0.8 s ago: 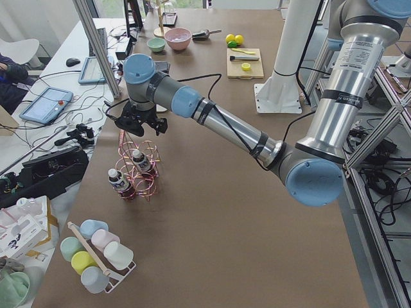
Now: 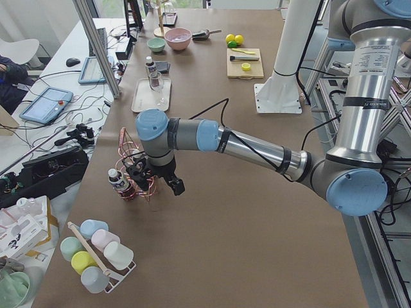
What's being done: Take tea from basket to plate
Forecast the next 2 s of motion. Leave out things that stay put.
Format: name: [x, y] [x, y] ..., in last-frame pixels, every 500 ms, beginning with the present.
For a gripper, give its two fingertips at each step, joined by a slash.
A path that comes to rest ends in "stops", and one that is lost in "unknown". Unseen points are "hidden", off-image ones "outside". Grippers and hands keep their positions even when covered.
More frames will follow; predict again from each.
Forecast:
robot's left gripper: [177, 193]/[162, 177] [187, 235]/[173, 217] [186, 251]/[178, 229] [174, 238]/[172, 215] [172, 228]/[171, 205]

